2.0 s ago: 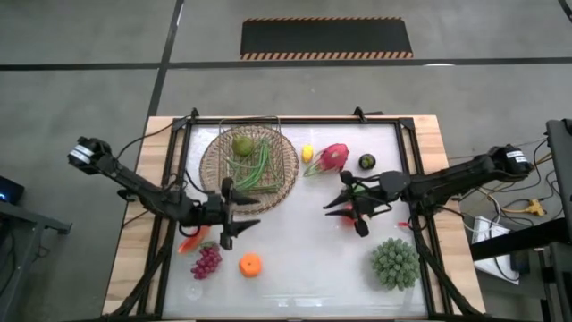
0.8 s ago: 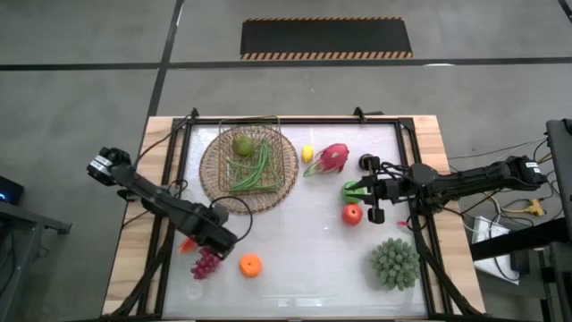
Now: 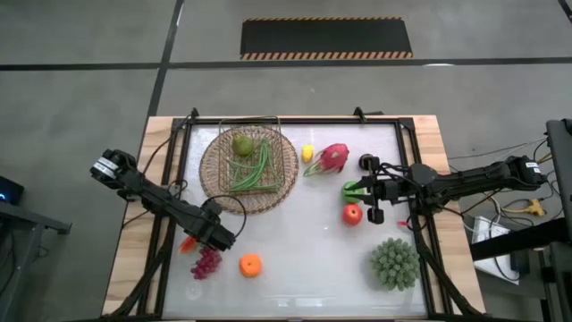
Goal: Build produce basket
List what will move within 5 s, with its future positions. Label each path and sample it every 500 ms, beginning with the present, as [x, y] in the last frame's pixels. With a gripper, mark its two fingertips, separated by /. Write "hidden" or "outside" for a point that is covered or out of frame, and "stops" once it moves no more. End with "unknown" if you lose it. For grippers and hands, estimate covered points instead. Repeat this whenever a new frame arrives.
watermelon slice: [194, 239] [194, 239] [197, 242] [218, 246] [253, 195] [254, 156] [251, 146] [248, 154] [246, 159] stops
robot's left gripper: [195, 223]/[205, 232] [198, 228]/[200, 230] [202, 231]/[203, 232] [230, 229]/[231, 230] [263, 189]/[264, 190] [262, 145]/[262, 147] [260, 138]/[260, 139] [255, 150]/[255, 151] [251, 156]/[252, 159] [252, 153]/[252, 160] [262, 149]/[263, 157]

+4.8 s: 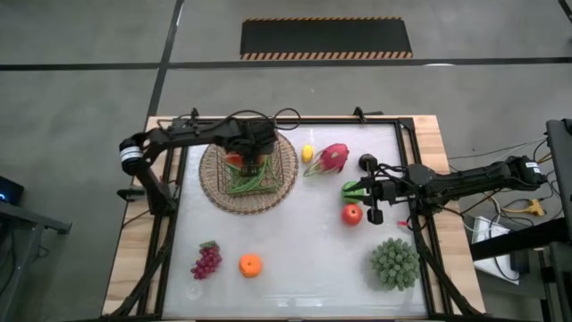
pink dragon fruit: [330, 158] [330, 158] [330, 158] [330, 158] [330, 158] [330, 158] [330, 158] [332, 161] [335, 160] [330, 151] [306, 138]
robot's left gripper: [255, 149]/[255, 157] [280, 166]/[280, 174] [285, 194]/[283, 203] [274, 181]/[275, 190] [260, 170]/[262, 179] [255, 170]/[258, 179] [255, 170]/[258, 179] [255, 170]/[258, 179] [258, 172]/[261, 182] [259, 171]/[261, 181] [252, 168]/[255, 178]
robot's right gripper: [346, 194]/[346, 191] [345, 190]/[345, 187] [341, 183]/[341, 179] [323, 183]/[325, 169] [320, 173]/[320, 157] [315, 171]/[312, 157] [317, 171]/[314, 158] [317, 168]/[316, 162] [319, 164]/[319, 164] [317, 151]/[317, 151] [304, 120]/[304, 120]

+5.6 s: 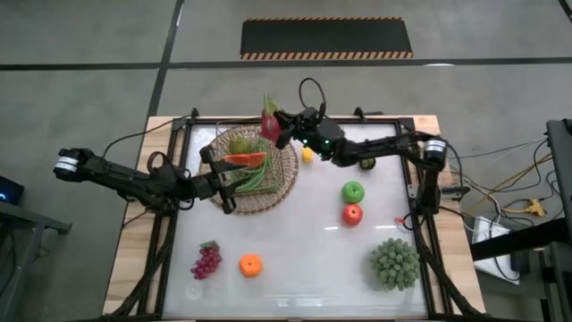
pink dragon fruit: [271, 123] [262, 125] [254, 127] [251, 130] [252, 134] [253, 138] stops
robot's left gripper: [247, 166]/[250, 176] [246, 166]/[250, 175] [246, 166]/[250, 176] [246, 166]/[250, 176] [246, 166]/[250, 176] [246, 166]/[250, 176] [248, 167]/[251, 177] [256, 173]/[259, 182] [288, 166]/[290, 176] [293, 171]/[294, 180] [274, 154]/[276, 163]
robot's right gripper: [277, 109]/[277, 109] [261, 110]/[261, 110] [256, 116]/[256, 116] [255, 119]/[255, 118] [252, 119]/[258, 116] [255, 115]/[262, 110] [278, 122]/[284, 114] [310, 192]/[309, 182] [320, 196]/[320, 188] [325, 146]/[329, 142] [307, 143]/[317, 137]

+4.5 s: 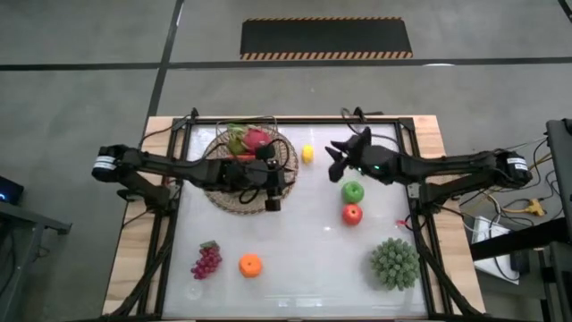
yellow lemon: [307, 154] [307, 154] hidden hidden hidden hidden [301, 177] [306, 181] [306, 184] [304, 182] [283, 172]
robot's left gripper: [293, 171]/[294, 180] [274, 154]/[276, 163] [258, 152]/[260, 162] [255, 150]/[258, 160] [256, 151]/[258, 161] [258, 156]/[260, 166] [267, 172]/[268, 183] [291, 172]/[293, 192] [309, 172]/[311, 190] [310, 178]/[310, 184] [282, 157]/[285, 162]
robot's right gripper: [325, 146]/[329, 142] [307, 143]/[317, 137] [298, 149]/[309, 143] [299, 151]/[310, 146] [302, 153]/[307, 151] [305, 149]/[308, 146] [306, 180]/[306, 174] [310, 185]/[311, 179] [310, 187]/[310, 181] [310, 188]/[310, 179] [322, 183]/[325, 168]

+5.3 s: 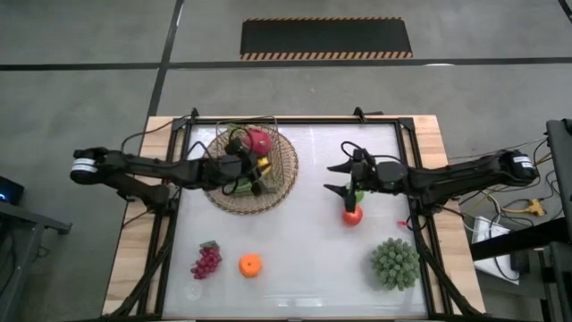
yellow lemon: [262, 165] [265, 175] [266, 182] stops
green apple: [353, 192] [353, 192] [353, 192] [353, 192] [353, 192] [353, 192] [343, 187] [333, 181] [318, 174] [282, 161] [273, 163]
robot's left gripper: [267, 157]/[270, 162] [275, 162]/[278, 168] [274, 157]/[281, 170] [276, 157]/[280, 174] [270, 155]/[275, 172] [268, 154]/[274, 171] [268, 154]/[273, 171] [257, 147]/[264, 165] [235, 144]/[243, 161] [230, 143]/[238, 161] [230, 143]/[238, 161]
robot's right gripper: [324, 184]/[326, 169] [321, 185]/[324, 170] [321, 183]/[324, 167] [326, 179]/[334, 169] [339, 189]/[354, 178] [340, 198]/[356, 186] [344, 199]/[358, 190] [343, 197]/[354, 188] [316, 181]/[326, 169] [286, 170]/[292, 154] [270, 162]/[274, 146]

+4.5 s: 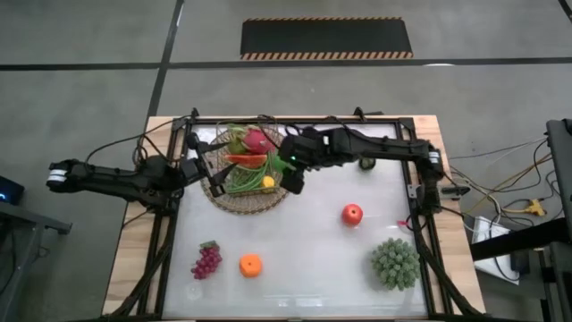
green apple: [282, 161] [273, 163] [268, 165] stops
robot's right gripper: [286, 170]/[292, 154] [270, 162]/[274, 146] [268, 168]/[270, 152] [266, 173]/[269, 154] [270, 166]/[273, 147] [291, 173]/[295, 154] [311, 170]/[321, 154] [341, 162]/[355, 150] [356, 168]/[371, 157] stops

